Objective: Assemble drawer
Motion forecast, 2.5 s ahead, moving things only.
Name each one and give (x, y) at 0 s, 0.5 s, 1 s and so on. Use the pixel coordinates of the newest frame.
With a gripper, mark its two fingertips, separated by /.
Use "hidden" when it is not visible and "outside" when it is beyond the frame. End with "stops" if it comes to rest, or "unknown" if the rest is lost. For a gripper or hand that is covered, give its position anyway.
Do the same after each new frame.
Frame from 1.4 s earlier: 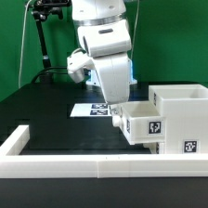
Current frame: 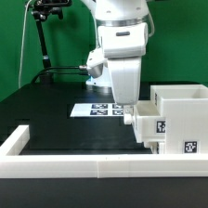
white drawer with round knob: (161, 122) (168, 122) (175, 122) (180, 122) stops
robot gripper: (129, 115)/(128, 112) (133, 114)/(132, 111) (137, 113)/(137, 111) (127, 108)/(126, 106) (105, 99)/(105, 97) (102, 96)/(103, 94)

